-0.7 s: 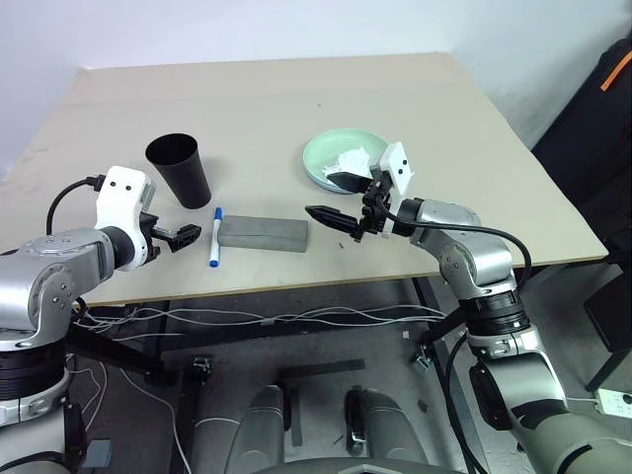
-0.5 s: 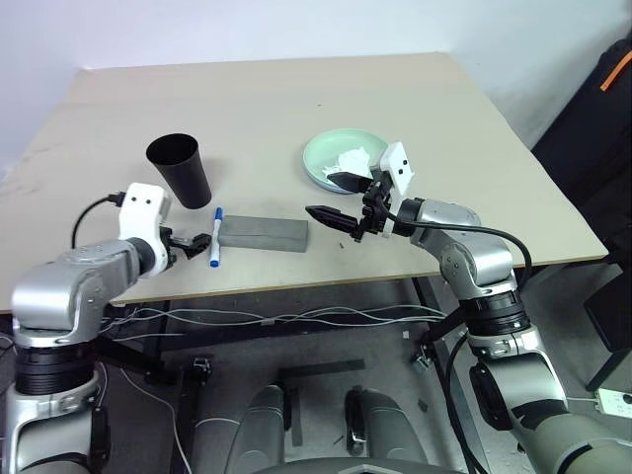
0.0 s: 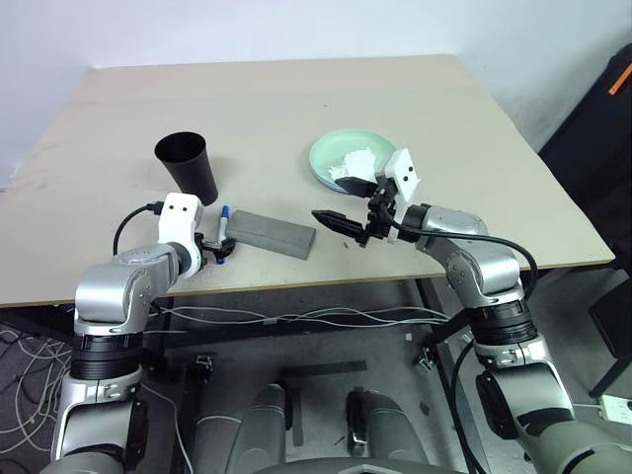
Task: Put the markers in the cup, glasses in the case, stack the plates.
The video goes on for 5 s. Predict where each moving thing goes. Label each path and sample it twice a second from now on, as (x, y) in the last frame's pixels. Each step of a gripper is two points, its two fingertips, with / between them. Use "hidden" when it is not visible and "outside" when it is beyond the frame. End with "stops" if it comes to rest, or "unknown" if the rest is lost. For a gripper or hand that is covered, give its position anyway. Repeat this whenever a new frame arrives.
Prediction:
blue and white marker: (222, 235) (220, 236) (206, 235) (193, 221) (194, 170) (149, 47) (143, 47) (156, 79) (148, 104) (162, 101) (158, 106)
left gripper: (196, 237)/(234, 243) (203, 235)/(238, 241) (199, 232)/(217, 236) (190, 219)/(198, 221) (190, 168)/(199, 171) (144, 39)/(156, 41) (138, 41)/(149, 43) (152, 79)/(163, 80) (145, 104)/(156, 105) (158, 101)/(169, 102) (154, 106)/(165, 107)
right gripper: (335, 181)/(311, 212) (336, 182)/(313, 213) (337, 183)/(315, 213) (331, 186)/(312, 218) (322, 186)/(308, 221) (320, 182)/(305, 218) (337, 152)/(317, 195) (338, 165)/(319, 207) (340, 167)/(321, 209) stops

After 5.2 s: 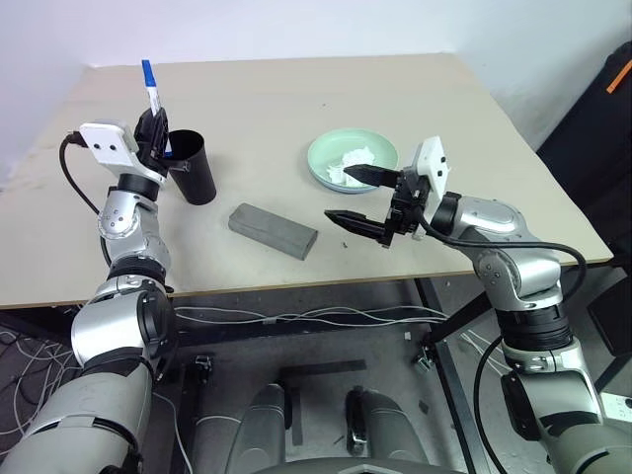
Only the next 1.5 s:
blue and white marker: (157, 109) (191, 165) (188, 174) (185, 178)
left gripper: (153, 108)/(164, 109) (136, 110)/(178, 113) (137, 105)/(177, 113) (142, 165)/(172, 181)
right gripper: (344, 170)/(324, 212) (347, 172)/(327, 213) (347, 172)/(328, 213) (366, 180)/(346, 217)

